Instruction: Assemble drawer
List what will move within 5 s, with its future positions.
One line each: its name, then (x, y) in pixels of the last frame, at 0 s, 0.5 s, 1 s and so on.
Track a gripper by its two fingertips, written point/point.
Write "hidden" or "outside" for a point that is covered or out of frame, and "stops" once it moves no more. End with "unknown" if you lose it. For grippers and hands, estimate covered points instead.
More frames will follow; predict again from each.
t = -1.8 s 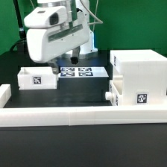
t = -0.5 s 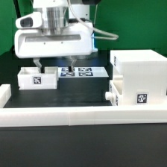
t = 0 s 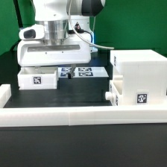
small white drawer with knob: (39, 78) (39, 78) (39, 78) (40, 78) (43, 75) (48, 72) (51, 76) (57, 76) (66, 76) (74, 77) (83, 77)
gripper: (44, 80)/(67, 79) (45, 81)/(67, 80) (52, 81)/(60, 80) (55, 80)/(57, 80) (62, 77)/(63, 77) (65, 73)/(66, 73) (64, 74)/(65, 74) (65, 73)/(66, 73) (68, 72)/(68, 72) (67, 75)/(68, 74) (80, 75)/(80, 74)

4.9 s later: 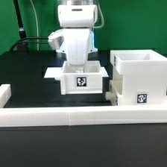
small white drawer with knob: (81, 77) (88, 78) (95, 78) (100, 79) (104, 79) (109, 79) (110, 79) (110, 79) (110, 79) (110, 79) (126, 78)
gripper: (78, 75)/(78, 74) (80, 75)/(80, 75) (90, 75)/(90, 75) (91, 76)/(91, 75) (97, 76)/(96, 76) (103, 76)/(102, 76) (103, 75)/(100, 68) (86, 61)/(84, 54) (71, 63)/(70, 55) (74, 80)/(74, 70) (92, 81)/(93, 70)

